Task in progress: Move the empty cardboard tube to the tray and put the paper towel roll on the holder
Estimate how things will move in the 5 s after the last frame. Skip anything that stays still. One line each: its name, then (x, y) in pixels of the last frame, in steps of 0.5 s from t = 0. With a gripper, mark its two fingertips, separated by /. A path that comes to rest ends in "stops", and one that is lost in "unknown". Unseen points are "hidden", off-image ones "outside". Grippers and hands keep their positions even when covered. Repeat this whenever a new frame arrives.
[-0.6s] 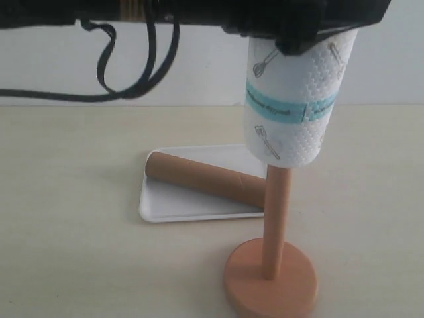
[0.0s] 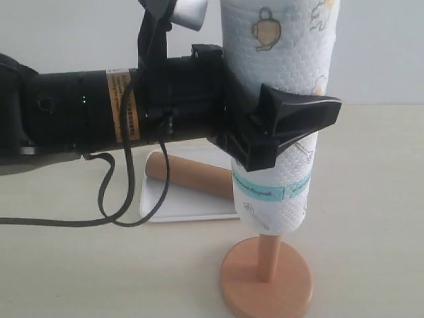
white printed paper towel roll: (278, 101) (279, 153) (278, 191) (275, 202) (273, 207) stops
robot's left gripper: (287, 69)/(336, 102) (291, 135)/(331, 170) (285, 164)/(321, 205) (283, 170)/(319, 211) (281, 164)/(327, 214) (268, 77)/(323, 146) (161, 11)/(221, 72) (32, 56)/(36, 58) outside outside outside

